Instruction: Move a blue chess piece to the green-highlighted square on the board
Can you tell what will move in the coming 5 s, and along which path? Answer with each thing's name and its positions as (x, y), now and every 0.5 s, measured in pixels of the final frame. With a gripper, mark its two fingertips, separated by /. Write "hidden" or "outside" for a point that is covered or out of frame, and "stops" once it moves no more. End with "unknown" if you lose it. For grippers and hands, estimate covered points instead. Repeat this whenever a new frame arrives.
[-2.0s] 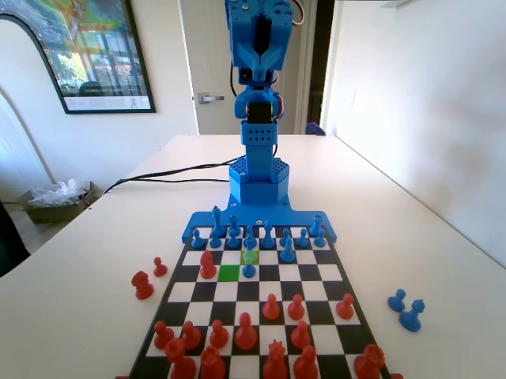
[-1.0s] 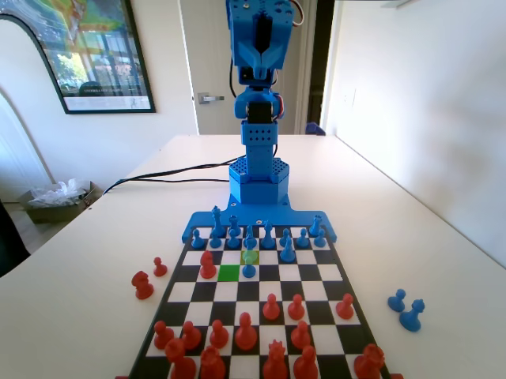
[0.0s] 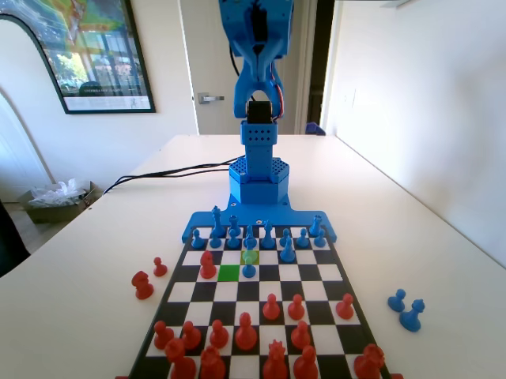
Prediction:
gripper: (261, 117)/(261, 117) (249, 165)/(249, 165) (242, 218)/(240, 221) (255, 229)/(253, 235) (257, 237)/(256, 243) (255, 246)/(253, 252) (252, 252)/(251, 258) (250, 258)/(248, 265) (251, 264)/(250, 271) (252, 261)/(252, 268) (253, 260)/(252, 263)

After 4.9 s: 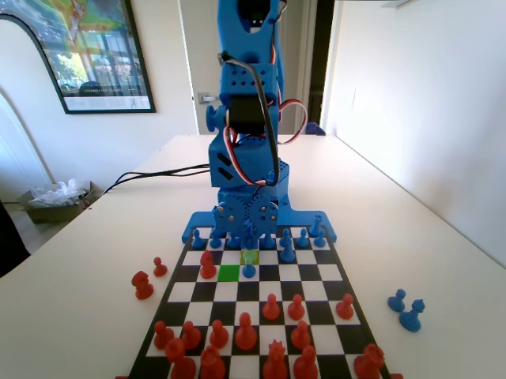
blue chess bishop: (250, 253) (242, 252) (233, 252) (228, 252) (231, 254) (230, 259) (230, 263) (229, 265) stops
gripper: (252, 260)/(252, 263) (250, 260)/(250, 262) (236, 253)/(235, 256) (235, 265)/(234, 267) (234, 270)/(233, 272) (234, 274)/(233, 276) (233, 276)/(232, 278) (230, 279)/(229, 283) (228, 280)/(220, 298) (231, 277)/(227, 285) (230, 261)/(228, 265)

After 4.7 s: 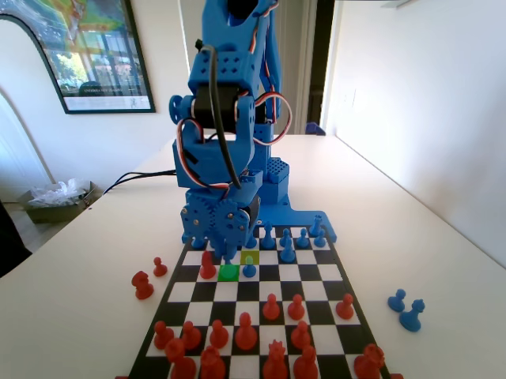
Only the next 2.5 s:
gripper: (232, 272)/(230, 276) (233, 247)/(231, 249) (253, 167)/(253, 168) (264, 132)/(264, 131) (264, 120)/(264, 119) (262, 101)/(262, 100)

